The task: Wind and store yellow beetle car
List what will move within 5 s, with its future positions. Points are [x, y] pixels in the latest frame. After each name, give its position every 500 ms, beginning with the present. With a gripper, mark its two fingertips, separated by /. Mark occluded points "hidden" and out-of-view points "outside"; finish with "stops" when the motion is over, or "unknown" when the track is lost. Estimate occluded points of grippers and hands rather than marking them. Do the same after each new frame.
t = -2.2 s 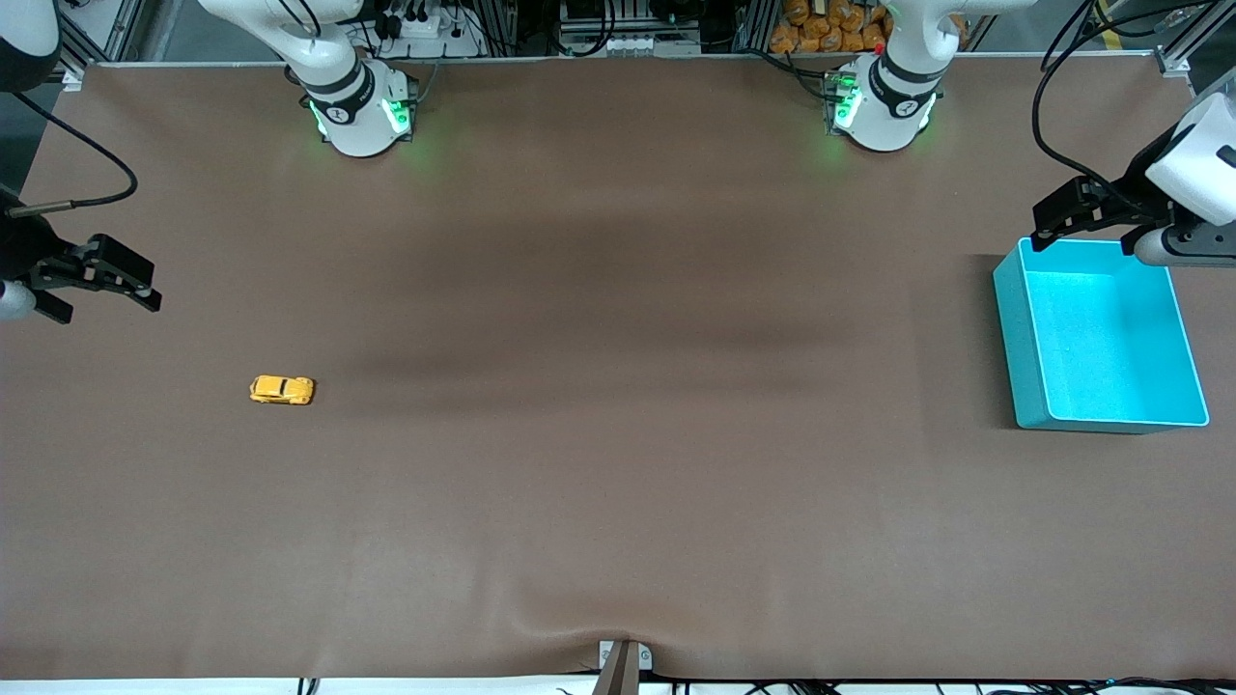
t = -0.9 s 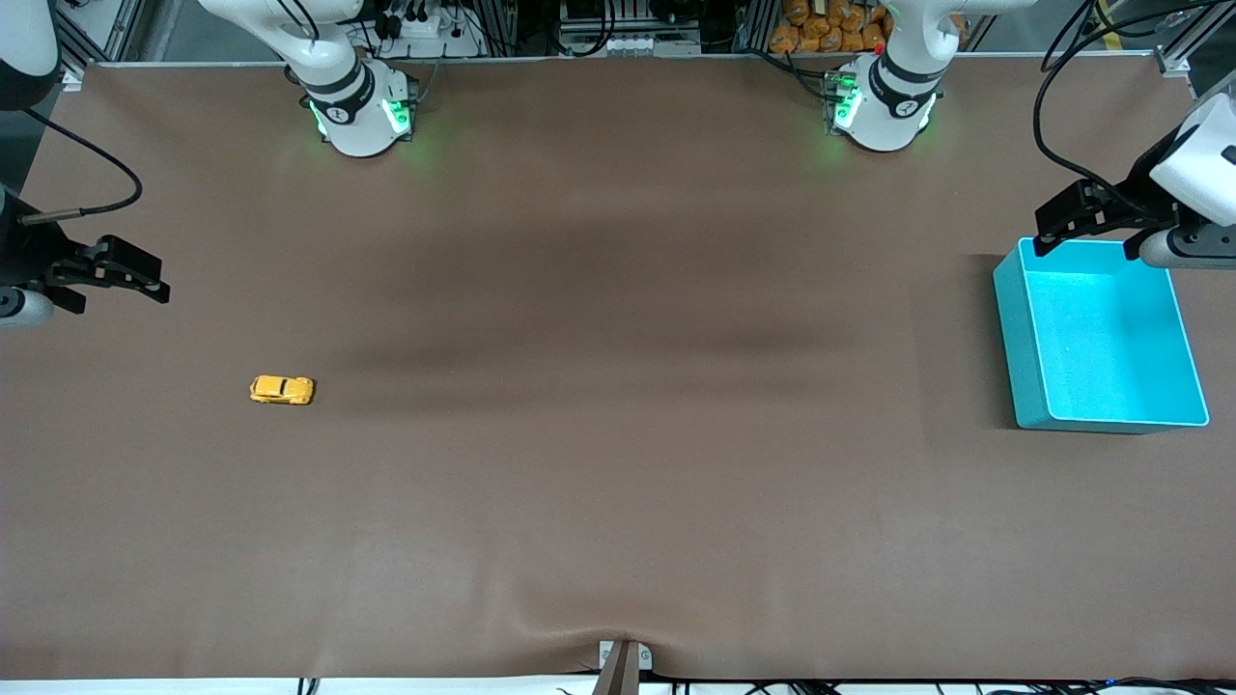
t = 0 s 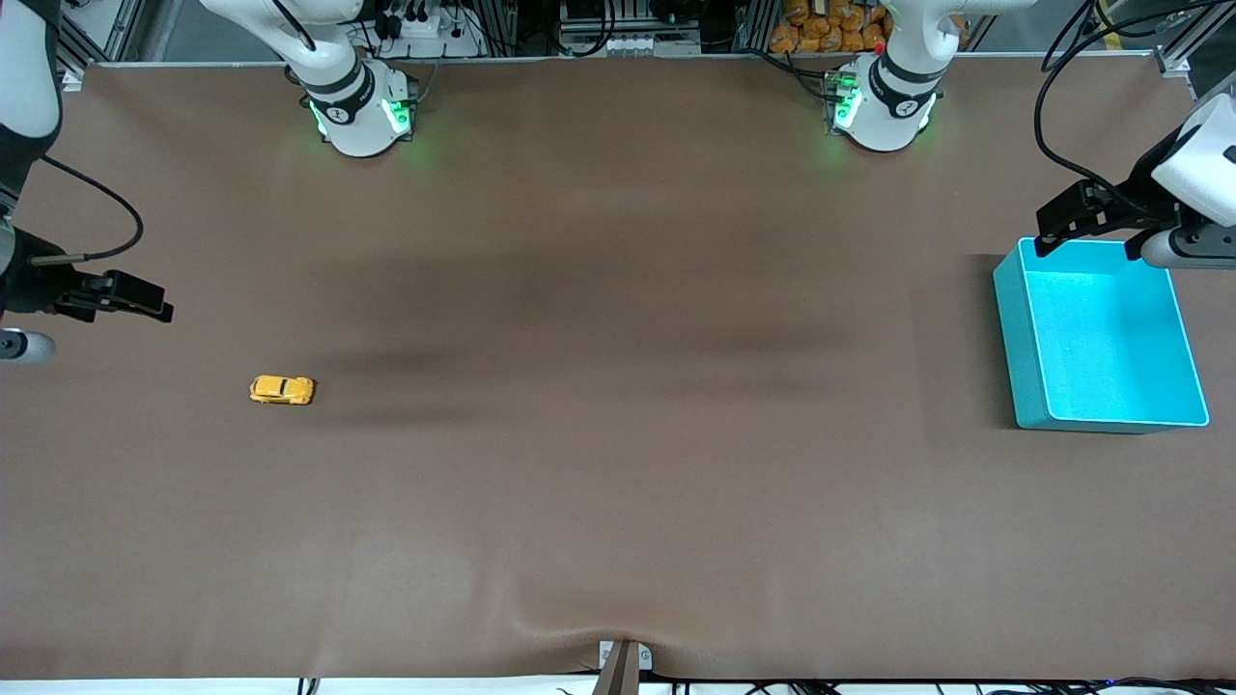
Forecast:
robot's right gripper: [98, 314]/[168, 314] [115, 309]/[178, 325] [152, 315]/[198, 353] [217, 328]/[241, 380] [245, 344]/[247, 400] [270, 360]/[263, 413] [267, 359]/[259, 409] [275, 363]/[266, 407] [278, 369]/[270, 408] [281, 370]/[275, 400] [278, 375]/[274, 396]

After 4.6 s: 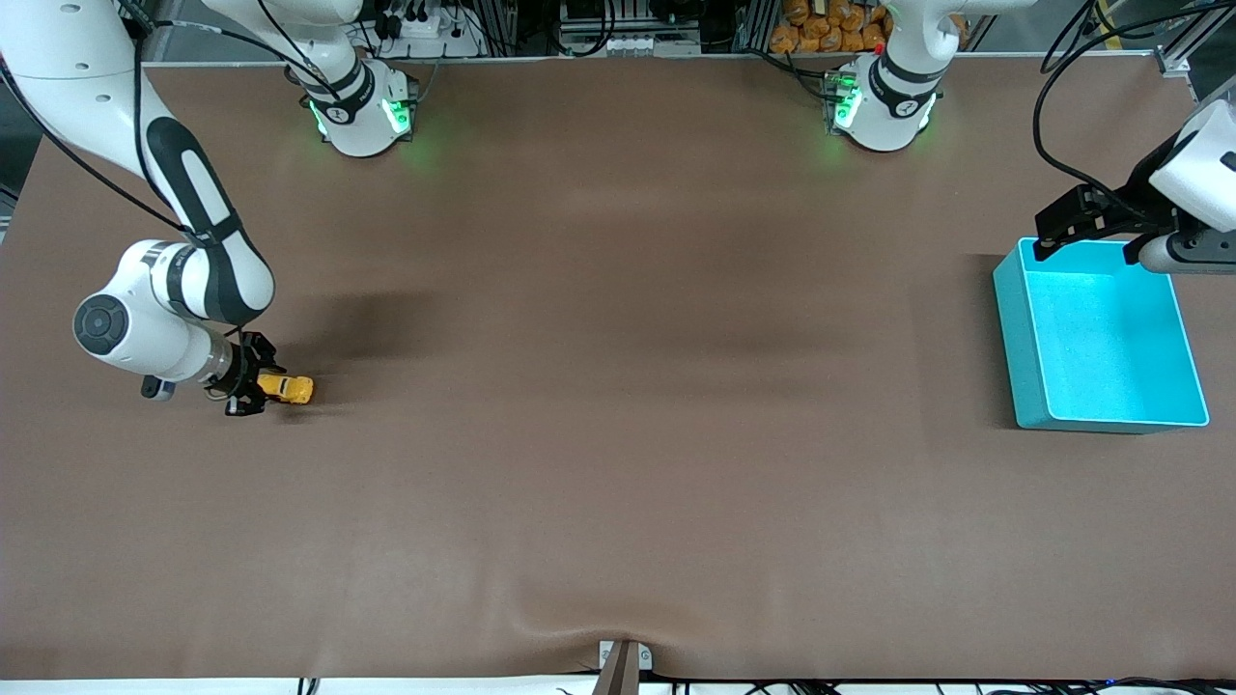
yellow toy beetle car: [284, 388] [282, 386] [276, 386] [261, 386] [241, 387] [220, 388] [196, 387] [184, 386] [191, 387] [270, 388] [497, 381]
robot's left gripper: [1040, 254]/[1122, 257] [1029, 252]/[1111, 257] [1025, 251]/[1107, 256] stops
robot's right gripper: [280, 371]/[274, 399] [278, 375]/[274, 396] [271, 376]/[267, 397] [255, 376]/[250, 397] [234, 377]/[229, 397] [214, 377]/[209, 398] [193, 377]/[188, 398] [177, 377]/[172, 398] [177, 377]/[172, 398] [169, 365]/[161, 413] [127, 355]/[123, 412]

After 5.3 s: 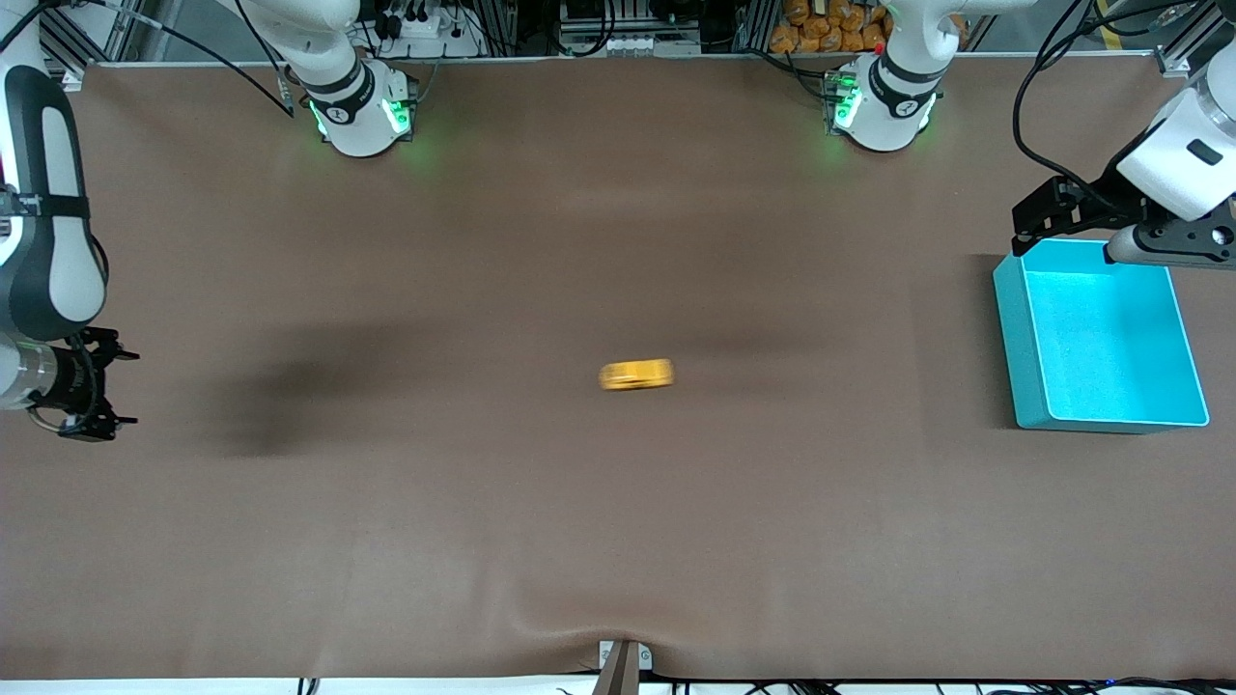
yellow toy beetle car: [635, 375] [879, 346] [959, 332] stops
robot's left gripper: [1018, 249]/[1102, 255] [1018, 249]/[1102, 256] [1018, 249]/[1102, 256] [1021, 250]/[1104, 256] [1015, 264]/[1095, 268] [999, 293]/[1070, 283] [959, 313]/[1017, 289] [973, 323]/[1017, 288] [969, 329]/[998, 287] [999, 345]/[1009, 300] [980, 356]/[984, 309]
robot's right gripper: [134, 360]/[132, 419] [184, 368]/[195, 427] [198, 362]/[231, 413] [214, 370]/[253, 416] [197, 364]/[244, 403] [154, 349]/[213, 375] [130, 333]/[196, 350] [97, 305]/[170, 313] [49, 275]/[128, 271] [51, 245]/[131, 240] [40, 253]/[123, 248]

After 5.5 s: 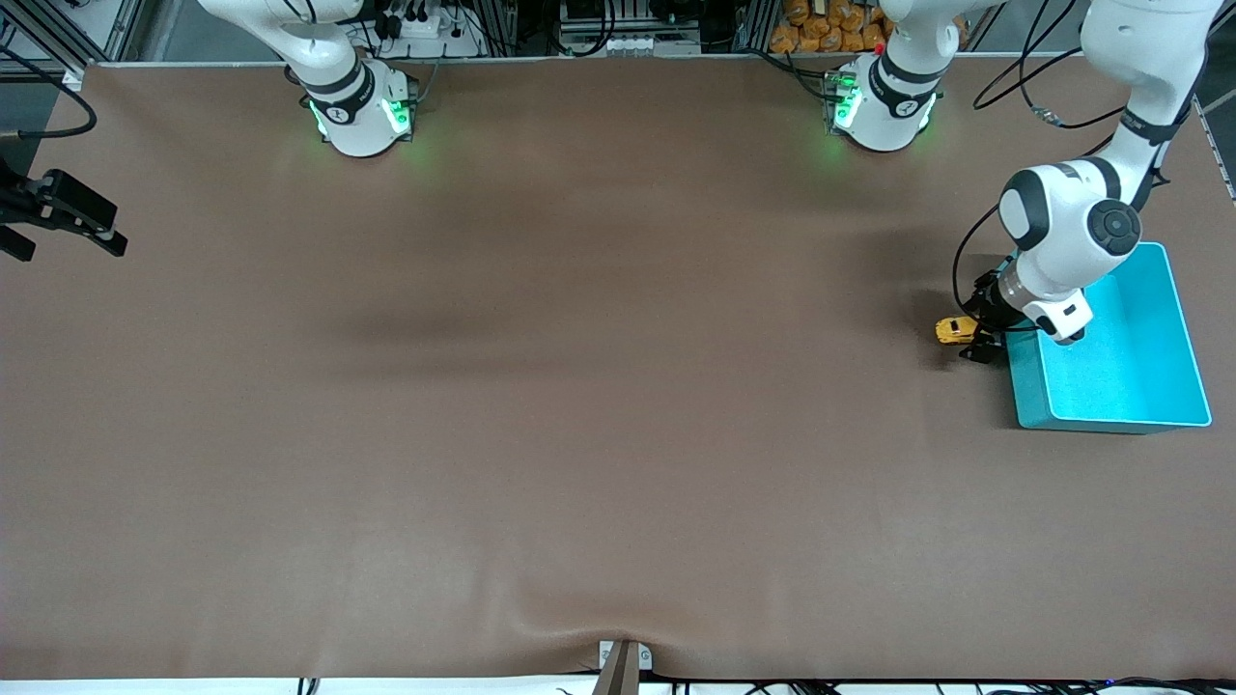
yellow toy beetle car: [968, 330] [950, 339] [933, 348] [929, 361] [973, 370] [1030, 368] [1087, 361] [1102, 356] [1115, 350] [1119, 345] [1100, 345]
robot's left gripper: [965, 355]/[967, 311] [963, 357]/[963, 319] [944, 359]/[946, 336] [916, 377]/[923, 354] [960, 386]/[974, 362] [1015, 384]/[1036, 363] [1070, 371]/[1095, 356] [1102, 356]/[1133, 348] [1119, 344]/[1150, 342] [1098, 349]/[1128, 349] [1083, 344]/[1112, 346]

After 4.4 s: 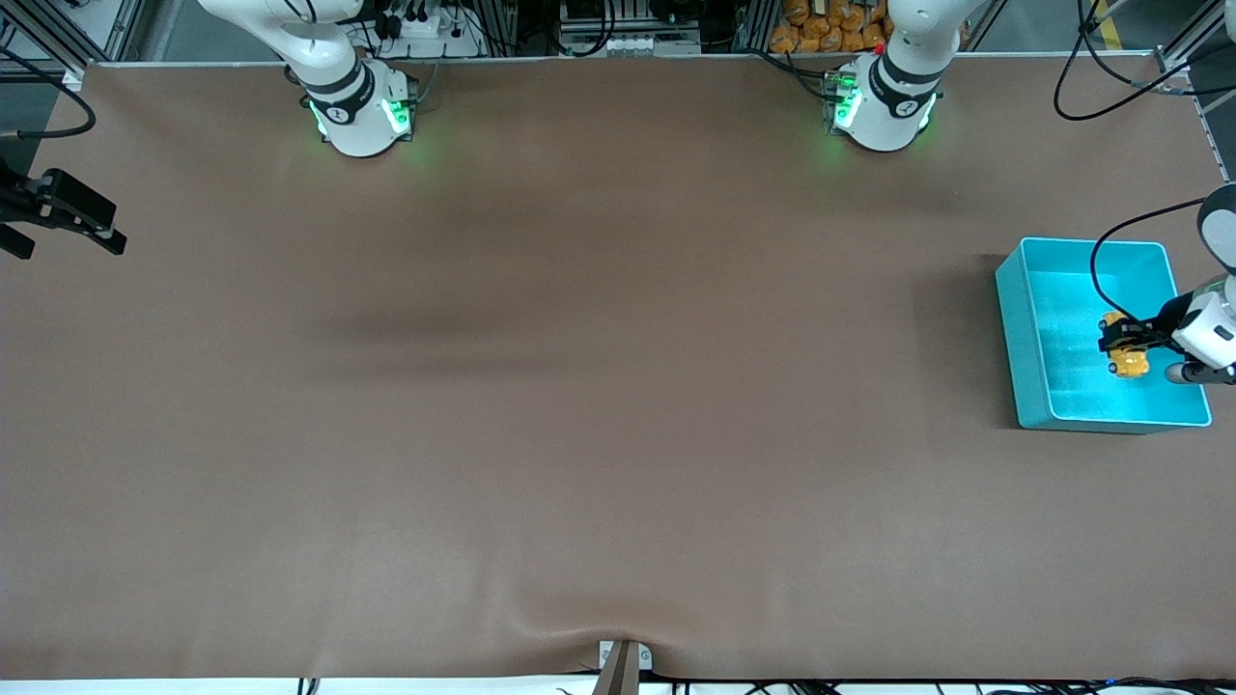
yellow toy beetle car: [1126, 346] [1102, 344] [1093, 345] [1088, 341] stops
robot's left gripper: [1103, 348]/[1133, 347] [1084, 345]/[1113, 345] [1073, 346]/[1101, 348] [1069, 340]/[1098, 343] [1067, 339]/[1116, 344] [1092, 354]/[1157, 362] [1106, 341]/[1176, 345] [1069, 321]/[1142, 320] [1065, 269]/[1144, 266] [1078, 228]/[1162, 223] [1073, 206]/[1157, 202]

